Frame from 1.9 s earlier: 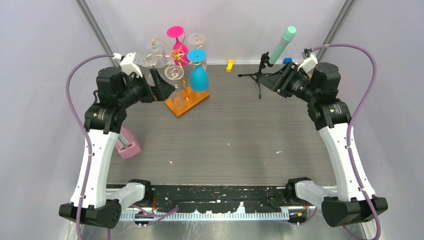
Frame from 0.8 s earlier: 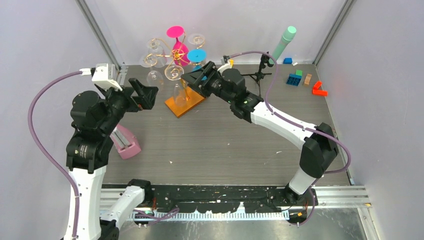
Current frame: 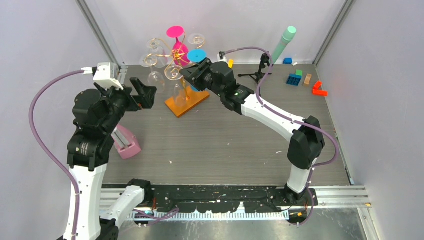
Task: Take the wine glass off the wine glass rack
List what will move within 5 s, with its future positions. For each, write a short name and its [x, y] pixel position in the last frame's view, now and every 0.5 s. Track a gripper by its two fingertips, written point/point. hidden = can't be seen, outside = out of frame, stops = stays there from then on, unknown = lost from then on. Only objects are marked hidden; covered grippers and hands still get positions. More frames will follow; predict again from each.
clear champagne flute: [177, 90] [177, 90] [175, 86] [172, 82] [171, 79] [178, 82] [185, 85] [191, 98] [189, 107] [187, 110] [186, 111]
robot's left gripper: [132, 88]/[155, 87] [129, 88]/[153, 87] [125, 89]/[149, 87] [125, 89]/[149, 87] [125, 90]/[149, 87] [130, 89]/[153, 87] [148, 95]/[168, 97] [161, 98]/[178, 108] [182, 89]/[191, 99] [190, 95]/[193, 102] [197, 102]/[197, 102]
robot's right gripper: [180, 72]/[185, 77] [180, 74]/[180, 74] [179, 74]/[179, 74] [175, 69]/[175, 69] [173, 63]/[173, 63] [181, 62]/[181, 62] [190, 68]/[190, 68] [202, 82]/[202, 82] [200, 88]/[200, 88] stops

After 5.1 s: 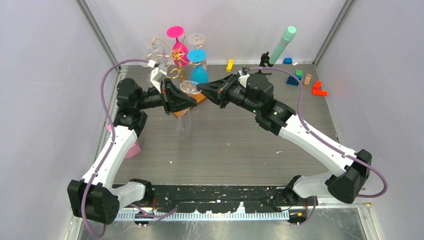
clear champagne flute: [186, 111] [181, 105] [175, 99] [172, 94] [172, 94] [168, 93] [169, 94] [178, 92] [197, 98] [234, 103] [246, 107]
robot's left gripper: [197, 102]/[197, 102] [186, 85]/[187, 85] [163, 70]/[164, 70] [161, 75]/[161, 75] [162, 77]/[162, 76] [158, 78]/[157, 77] [158, 80]/[157, 79] [161, 88]/[163, 80] [151, 99]/[164, 110] [156, 102]/[172, 113] [158, 109]/[175, 119]
robot's right gripper: [197, 87]/[197, 89] [206, 98]/[211, 108] [187, 130]/[192, 131] [185, 117]/[191, 117] [186, 107]/[193, 107] [182, 104]/[185, 104] [182, 101]/[182, 101] [191, 97]/[191, 97] [205, 105]/[206, 105] [238, 116]/[239, 115] [245, 110]/[246, 110]

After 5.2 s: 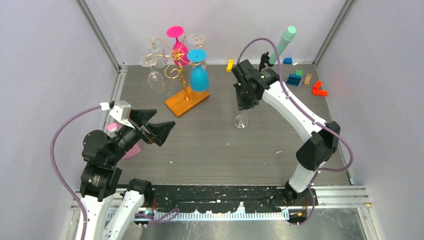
robot's left gripper: [157, 110]/[175, 120] [159, 109]/[177, 117] [157, 108]/[176, 115] [157, 107]/[175, 114] [156, 107]/[175, 114] [157, 97]/[176, 100] [136, 72]/[154, 63] [133, 71]/[144, 57] [143, 70]/[147, 59] [144, 61]/[144, 60] [143, 61]/[143, 59]
robot's right gripper: [241, 109]/[242, 109] [240, 102]/[241, 102] [238, 100]/[241, 100] [237, 100]/[243, 100] [236, 96]/[245, 95] [235, 90]/[244, 90] [235, 99]/[242, 101] [242, 107]/[247, 109] [244, 110]/[250, 111] stops

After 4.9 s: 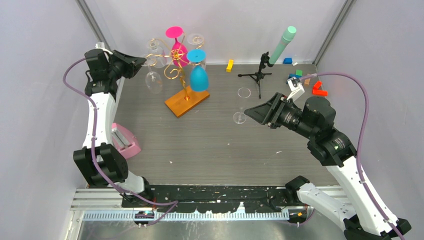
clear wine glass: [152, 75] [152, 76] [151, 76] [151, 75] [146, 75] [146, 72] [152, 72] [157, 71] [159, 75] [158, 84] [170, 106]
robot's left gripper: [143, 61]/[144, 59] [138, 64]/[140, 59] [135, 63]/[138, 56] [139, 63]/[141, 58] [141, 58]/[141, 57] [137, 55]/[137, 54] [136, 52]/[136, 52] [151, 54]/[151, 54] [150, 57]/[150, 57] [148, 69]/[148, 69] [154, 95]/[154, 94]
robot's right gripper: [246, 110]/[252, 112] [246, 111]/[252, 112] [246, 111]/[251, 113] [246, 111]/[251, 113] [249, 109]/[254, 111] [254, 108]/[259, 110] [253, 107]/[258, 109] [252, 108]/[257, 110] [248, 108]/[256, 112] [240, 110]/[246, 112] [210, 126]/[215, 121]

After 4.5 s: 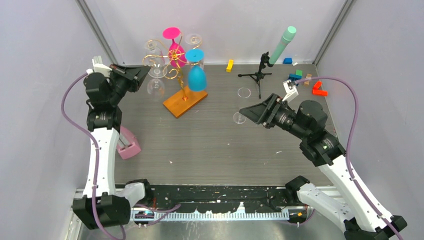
clear wine glass: [156, 82] [169, 104] [180, 123] [185, 127] [186, 131] [205, 109] [213, 103] [215, 99] [216, 96] stops
robot's left gripper: [148, 67]/[148, 67] [153, 93]/[153, 92] [170, 106]/[170, 106] [176, 110]/[176, 110] [176, 111]/[176, 107] [176, 114]/[178, 102] [185, 110]/[186, 102] [188, 107]/[186, 100] [198, 104]/[196, 96] [196, 103]/[194, 98] [199, 99]/[198, 97]
robot's right gripper: [241, 110]/[247, 112] [214, 123]/[219, 119] [188, 130]/[193, 121] [180, 125]/[186, 114] [178, 118]/[178, 117] [204, 93]/[204, 93] [224, 83]/[225, 84] [222, 80]/[223, 80] [230, 73]/[230, 73] [230, 75]/[230, 75] [228, 77]/[228, 77]

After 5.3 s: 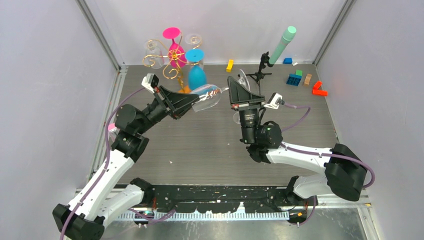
clear wine glass: [217, 93] [213, 79] [228, 82] [262, 106] [259, 112] [255, 118] [253, 122] stops
robot's left gripper: [198, 95]/[198, 95] [196, 81]/[195, 81] [216, 83]/[217, 83] [261, 106]/[262, 107] [262, 119]/[263, 119] [258, 123]/[259, 123] [255, 122]/[258, 124] [255, 116]/[264, 120] [239, 100]/[252, 107] [183, 107]/[202, 112] [178, 109]/[198, 113]
robot's right gripper: [229, 78]/[229, 78] [232, 83]/[232, 84] [274, 101]/[278, 101] [306, 121]/[315, 125] [307, 138]/[315, 140] [302, 142]/[310, 145] [294, 142]/[302, 144] [284, 139]/[296, 142] [266, 123]/[283, 125] [262, 112]/[275, 115] [265, 116]/[266, 116]

